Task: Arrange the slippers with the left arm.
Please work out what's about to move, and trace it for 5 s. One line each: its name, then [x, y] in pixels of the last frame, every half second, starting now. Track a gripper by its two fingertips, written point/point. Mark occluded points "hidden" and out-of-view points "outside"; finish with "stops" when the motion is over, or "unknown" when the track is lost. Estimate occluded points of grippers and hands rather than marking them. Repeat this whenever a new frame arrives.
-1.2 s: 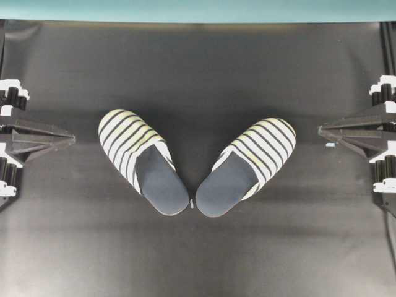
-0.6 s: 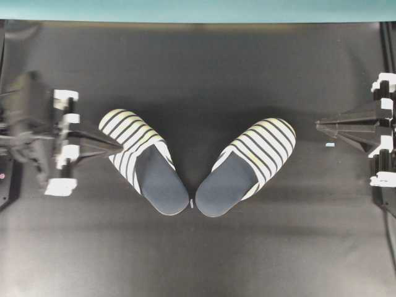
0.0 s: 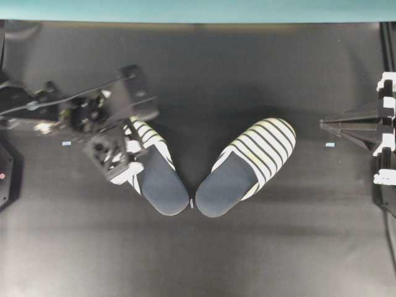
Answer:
striped slipper: [143, 161] [143, 161] [142, 161] [153, 157] [166, 156] [170, 158] [166, 158] [171, 153] stops
robot's left gripper: [140, 139]/[144, 150] [136, 132]/[151, 164] [130, 133]/[142, 158] [150, 135]/[151, 140] [176, 129]/[176, 133] [169, 137]/[170, 141] [167, 135]/[168, 139] [173, 130]/[174, 134] [175, 136]/[176, 142] [170, 123]/[175, 159] [242, 126]/[230, 167]
robot's right gripper: [340, 134]/[340, 128] [347, 133]/[347, 126] [347, 133]/[347, 126] [344, 135]/[344, 129] [345, 136]/[345, 130] [345, 137]/[345, 131] [343, 139]/[343, 132] stops

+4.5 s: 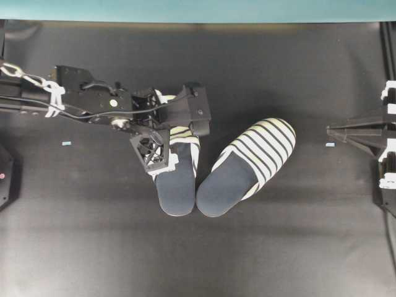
striped slipper: [247, 166] [247, 166] [247, 166] [242, 155] [233, 137] [226, 147] [223, 154] stops
robot's left gripper: [170, 123]/[175, 159] [243, 127]/[230, 167] [268, 150]/[252, 181] [262, 146]/[261, 150] [240, 116]/[240, 121] [233, 129]/[234, 132] [230, 135]/[231, 139] [229, 126]/[234, 156] [244, 127]/[243, 168] [215, 132]/[212, 176] [196, 132]/[194, 177]
robot's right gripper: [345, 141]/[345, 135] [345, 141]/[345, 135] [344, 142]/[344, 137] [346, 143]/[346, 137] [347, 143]/[346, 137] [346, 143]/[346, 137] [346, 144]/[346, 138] [345, 144]/[345, 138] [345, 145]/[345, 139] [347, 145]/[346, 139] [351, 148]/[351, 143]

